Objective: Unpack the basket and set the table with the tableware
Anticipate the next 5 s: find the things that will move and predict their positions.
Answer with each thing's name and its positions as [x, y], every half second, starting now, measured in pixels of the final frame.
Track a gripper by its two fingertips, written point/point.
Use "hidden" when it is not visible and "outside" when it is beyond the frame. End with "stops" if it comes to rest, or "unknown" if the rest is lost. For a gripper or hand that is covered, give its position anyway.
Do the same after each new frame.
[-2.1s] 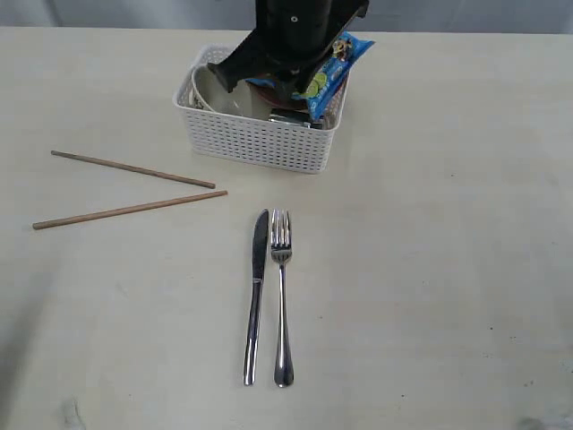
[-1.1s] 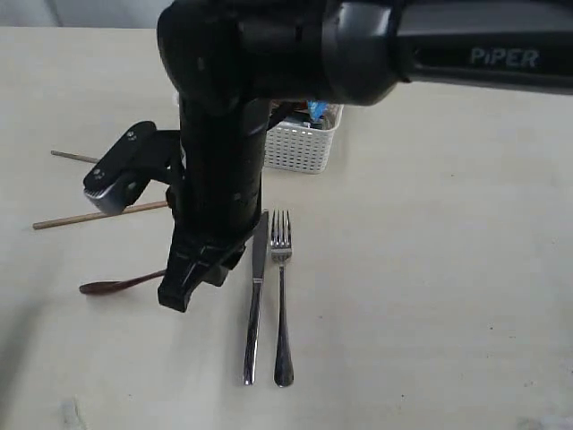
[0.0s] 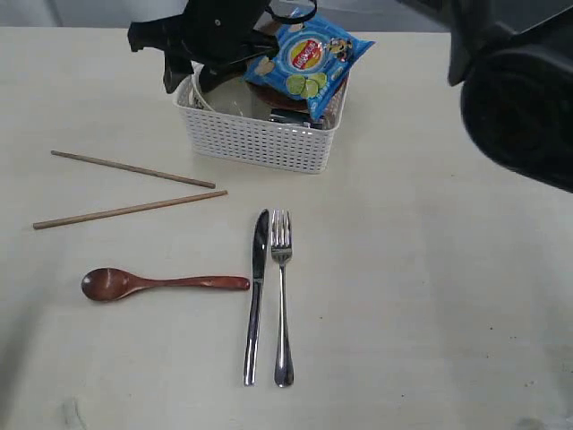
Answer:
white bowl: [229, 97] [229, 97] [227, 99] [191, 53] [263, 52] [431, 146] [451, 235] [426, 267] [420, 276] [413, 278] [405, 280]
robot's right gripper: [165, 86]/[201, 86] [193, 108]/[222, 105] [188, 98]/[192, 97] [112, 28]/[117, 28] outside [411, 169]/[416, 167] [407, 271]/[410, 267] [393, 292]/[396, 288] [350, 339]/[372, 314] [289, 264]/[314, 237] [175, 310]/[199, 271]

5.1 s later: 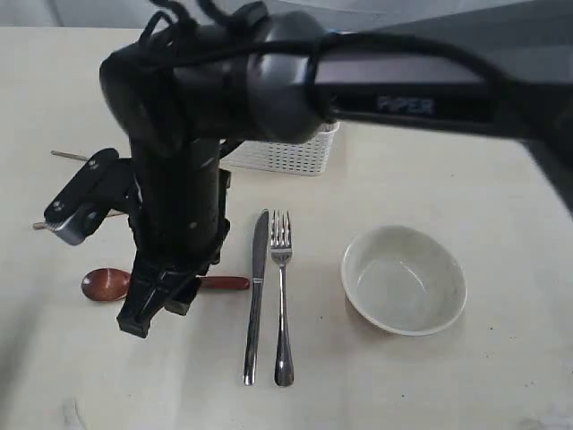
wooden spoon: [163, 284] [162, 282] [195, 260] [362, 235] [490, 282] [468, 280] [446, 283] stops
robot's right gripper: [173, 313]/[193, 274] [182, 310]/[195, 279] [180, 282]/[185, 269] [408, 250]/[414, 238] [538, 298]/[537, 283] [508, 296]/[509, 282] [494, 276]/[505, 234] [412, 81]/[414, 80] [501, 39]/[501, 39] [330, 69]/[376, 83] outside/[329, 9]

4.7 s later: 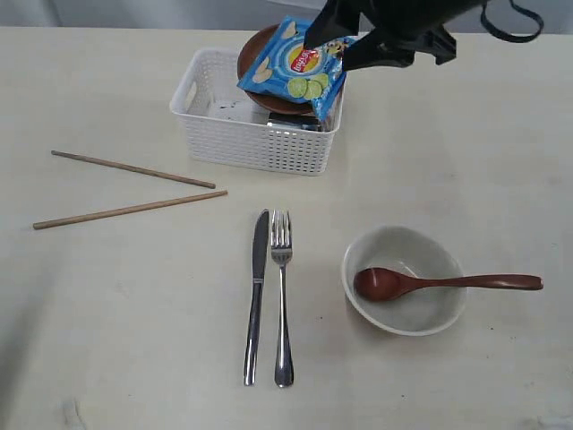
blue chip bag: [303, 65] [303, 65] [291, 67] [286, 70] [286, 70] [242, 72] [196, 75] stops
brown plate: [289, 69] [289, 69] [292, 68] [292, 68] [292, 68] [294, 69] [295, 69] [295, 69] [295, 69] [288, 68] [284, 57]
robot's right gripper: [304, 39]/[343, 61] [320, 23]/[369, 36] [327, 51]/[343, 54] [334, 39]/[346, 39] [343, 61]/[343, 61] [278, 79]/[278, 79] [294, 38]/[301, 37] [333, 33]/[365, 38] [309, 36]/[339, 33] [304, 43]/[324, 41] [313, 26]/[318, 25]

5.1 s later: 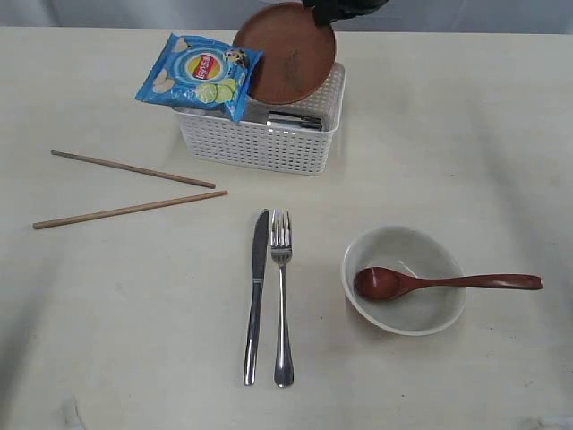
blue chip bag: [200, 76] [200, 76] [200, 76] [200, 76] [200, 76] [200, 76] [200, 76] [191, 78] [286, 25] [399, 103] [424, 120]
brown plate: [284, 54] [331, 51] [394, 46] [426, 101] [415, 136] stops
robot's right gripper: [318, 16]/[322, 15] [355, 3]/[359, 1] outside [472, 74]/[476, 74] [452, 118]/[479, 124] [339, 9]/[375, 33] [217, 61]/[257, 80] [221, 79]/[222, 79] [315, 14]/[315, 15] [456, 99]/[457, 100] [436, 106]/[475, 114]

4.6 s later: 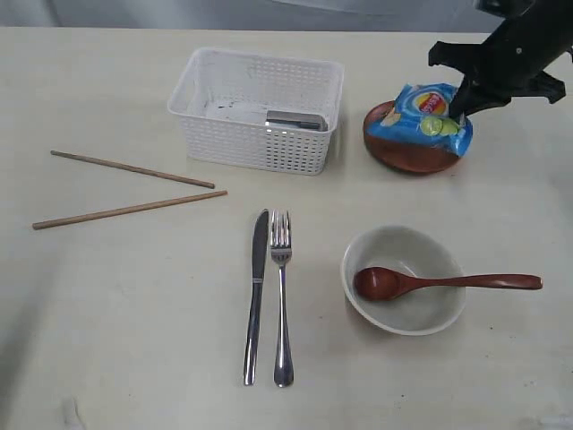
shiny metal cup: [295, 129] [295, 129] [295, 129] [295, 129] [295, 129] [295, 121] [294, 110] [290, 107] [293, 104] [299, 98] [296, 85]
robot's right gripper: [456, 110]/[457, 110] [437, 96]/[477, 104] [383, 20]/[423, 24] [246, 77]/[283, 49] [307, 131]/[325, 92] [301, 108]/[319, 67] [299, 132]/[311, 91] [300, 134]/[310, 93] [302, 133]/[311, 93] [289, 100]/[303, 58] [280, 88]/[297, 46]

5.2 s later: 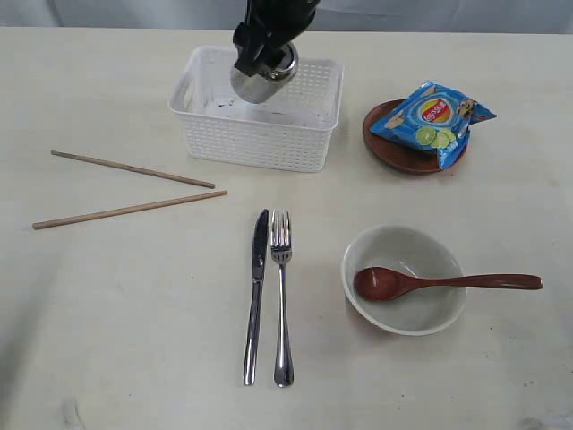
shiny metal cup: [264, 73] [245, 75] [250, 77] [272, 90] [295, 104] [297, 107] [300, 108] [307, 95] [315, 79] [323, 62] [363, 71]
white plastic basket: [257, 109] [257, 109] [257, 109] [258, 111] [259, 113] [267, 114] [275, 114] [279, 116] [283, 120] [286, 123] [286, 124]
robot's right gripper: [241, 70]/[265, 31] [217, 63]/[245, 26] [221, 65]/[249, 28] [222, 41]/[222, 41] [273, 98]/[319, 90] [275, 95]/[322, 96] [279, 109]/[325, 110] [284, 124]/[330, 120] [275, 93]/[323, 86] [290, 61]/[343, 49] [376, 48]/[435, 42]

